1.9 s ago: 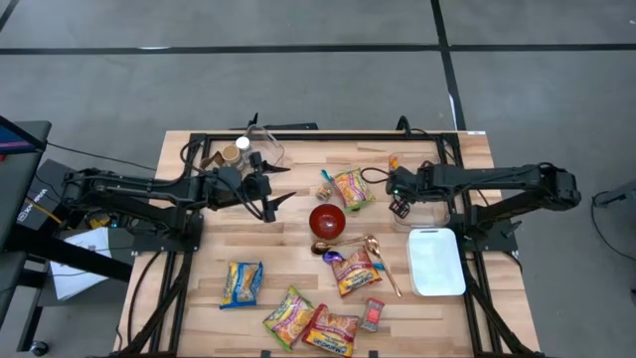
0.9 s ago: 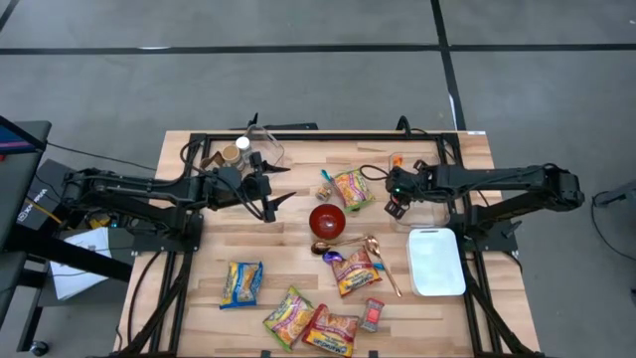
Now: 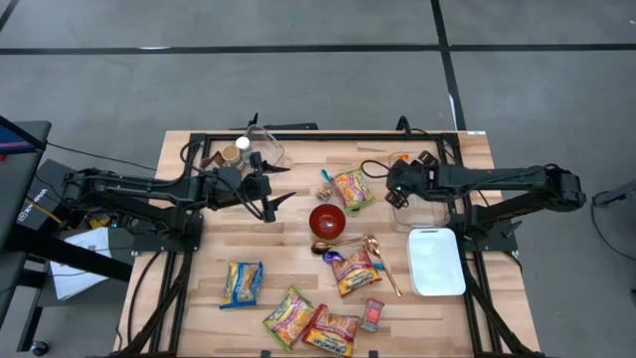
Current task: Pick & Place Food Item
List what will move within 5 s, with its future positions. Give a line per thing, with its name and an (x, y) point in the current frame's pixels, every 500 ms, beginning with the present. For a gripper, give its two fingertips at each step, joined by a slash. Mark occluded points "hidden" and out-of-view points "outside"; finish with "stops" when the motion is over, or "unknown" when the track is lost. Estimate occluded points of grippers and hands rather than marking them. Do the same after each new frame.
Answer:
robot's right gripper: (396, 178)/(404, 169) (396, 170)/(404, 162) (387, 181)/(393, 170) (374, 210)/(374, 198) (359, 206)/(358, 197) (358, 204)/(358, 197) (361, 213)/(360, 206) (360, 210)/(359, 204) (358, 213)/(357, 202) (363, 208)/(361, 196) (363, 200)/(362, 193)

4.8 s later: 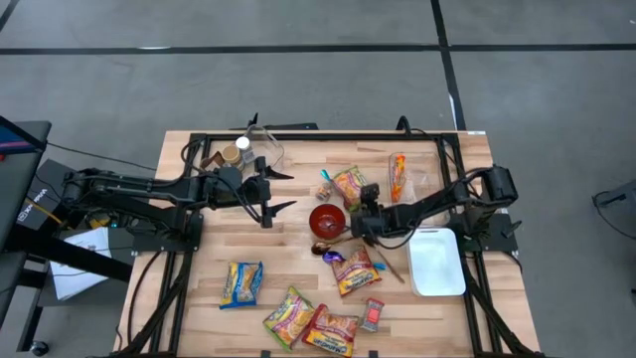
green ramen packet: (353, 187) (352, 186) (343, 192) (354, 179) (371, 161) (406, 167) (417, 173) (415, 174) (412, 175) (410, 177) (410, 180)
robot's right gripper: (363, 205)/(361, 194) (362, 197)/(362, 196) (359, 194)/(359, 194) (370, 175)/(370, 175) (390, 163)/(390, 163) (422, 169)/(422, 169) (427, 179)/(427, 179) (423, 181)/(423, 181) (420, 183)/(420, 183) (421, 183)/(421, 183) (408, 186)/(409, 185)

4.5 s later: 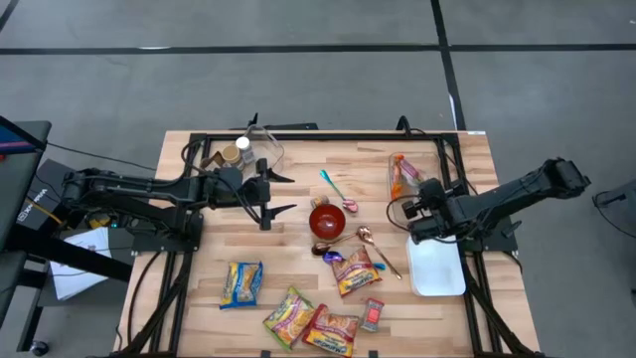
robot's right gripper: (421, 183)/(421, 183) (408, 186)/(409, 185) (403, 189)/(414, 182) (421, 184)/(430, 181) (412, 183)/(420, 181) (407, 181)/(415, 179) (408, 183)/(411, 182) (404, 172)/(404, 172) stops

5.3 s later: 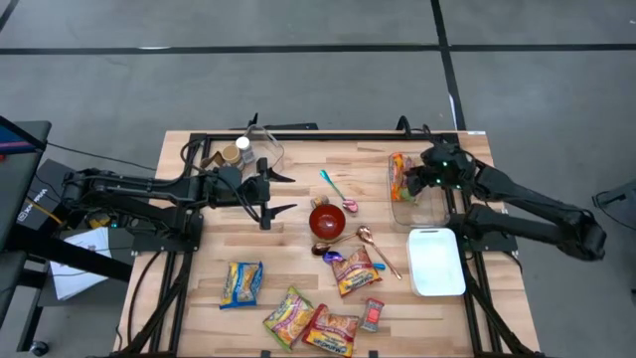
robot's left gripper: (296, 181)/(297, 204) (296, 183)/(297, 205) (297, 183)/(297, 206) (297, 184)/(297, 206) (296, 184)/(297, 206) (296, 184)/(297, 206) (296, 184)/(297, 207) (296, 184)/(297, 207) (307, 190)/(306, 212) stops
robot's right gripper: (405, 172)/(409, 169) (424, 183)/(425, 183) (425, 184)/(425, 184) (424, 183)/(424, 183) (418, 180)/(418, 180) (419, 179)/(419, 179) (432, 177)/(432, 177) (415, 164)/(415, 164) (402, 178)/(406, 174) (378, 209)/(382, 197) (362, 228)/(364, 218)

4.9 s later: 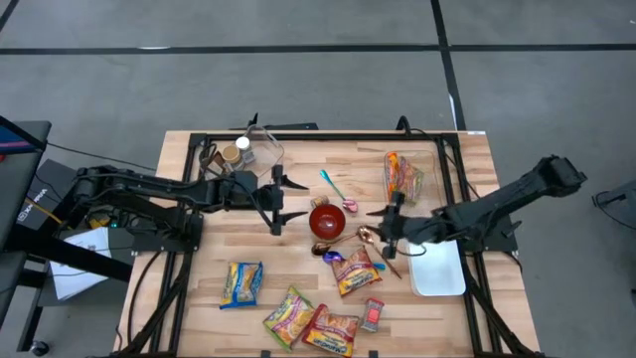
robot's right gripper: (364, 225)/(366, 215) (355, 229)/(355, 220) (355, 223)/(355, 215) (356, 218)/(356, 210) stops

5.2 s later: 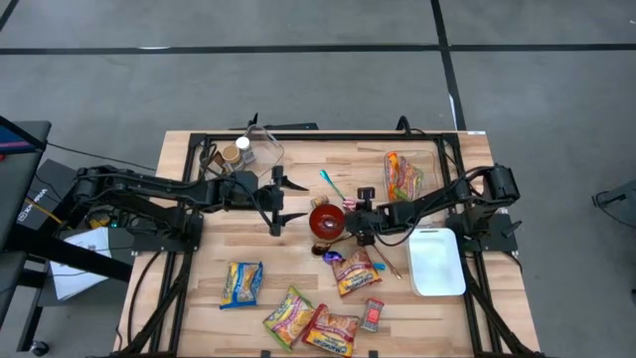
iridescent spoon: (340, 192) (340, 190) (340, 190) (342, 186) (352, 177) (368, 186) (377, 219) (401, 259) (417, 274) (423, 272) (426, 266)
robot's left gripper: (308, 190)/(307, 212) (308, 190)/(307, 212) (308, 190)/(307, 212) (308, 191)/(307, 213) (308, 191)/(307, 213) (308, 191)/(307, 213) (308, 191)/(307, 213) (309, 198)/(307, 220) (308, 221)/(304, 243) (308, 227)/(303, 249) (308, 227)/(303, 249)
robot's right gripper: (353, 213)/(353, 209) (353, 211)/(353, 210) (354, 209)/(354, 209) (356, 206)/(356, 206) (365, 194)/(365, 194) (385, 204)/(385, 204) (398, 237)/(398, 237) (422, 276)/(422, 276) (445, 288)/(445, 288) (447, 293)/(447, 293) (448, 284)/(448, 284)

